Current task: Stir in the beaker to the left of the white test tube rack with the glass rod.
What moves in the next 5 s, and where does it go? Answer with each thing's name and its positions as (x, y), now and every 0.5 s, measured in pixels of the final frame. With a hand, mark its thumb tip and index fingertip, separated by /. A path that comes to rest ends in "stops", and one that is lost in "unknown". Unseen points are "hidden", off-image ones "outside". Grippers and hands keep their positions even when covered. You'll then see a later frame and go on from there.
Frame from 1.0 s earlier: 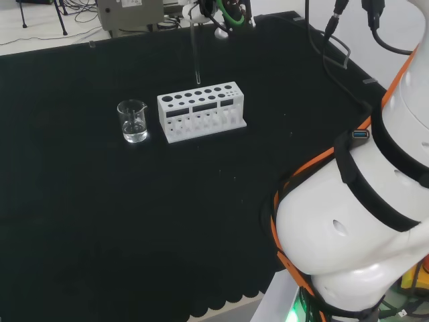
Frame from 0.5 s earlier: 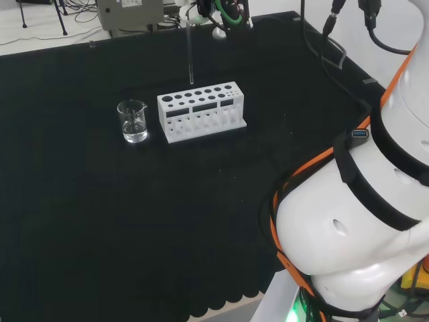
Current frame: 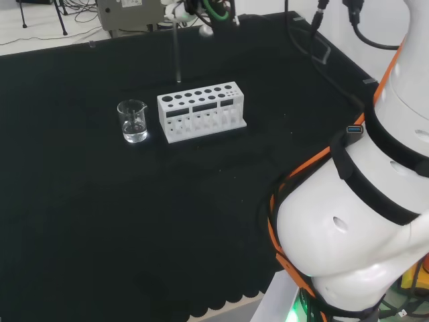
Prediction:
glass stirring rod: (176, 40) (147, 42) (128, 49) (125, 57) (129, 63) (133, 64) (128, 73) (130, 83) (127, 86) (128, 84) (134, 84)
five-fingered robot hand: (172, 13)/(168, 2) (143, 16)/(137, 4) (124, 22)/(119, 10) (120, 29)/(115, 17) (123, 35)/(119, 23) (127, 37)/(123, 25) (123, 44)/(118, 33) (125, 57)/(120, 45) (122, 59)/(117, 48) (122, 58)/(117, 46) (130, 58)/(125, 46)

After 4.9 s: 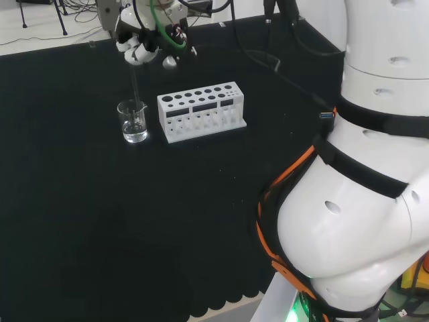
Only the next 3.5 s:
glass stirring rod: (135, 83) (129, 86) (125, 88) (126, 89) (126, 89) (125, 89) (126, 87) (134, 86)
five-fingered robot hand: (131, 57)/(126, 46) (124, 60)/(118, 49) (120, 62)/(114, 51) (120, 63)/(115, 51) (121, 63)/(116, 52) (119, 63)/(113, 52) (121, 61)/(115, 49) (129, 60)/(124, 48)

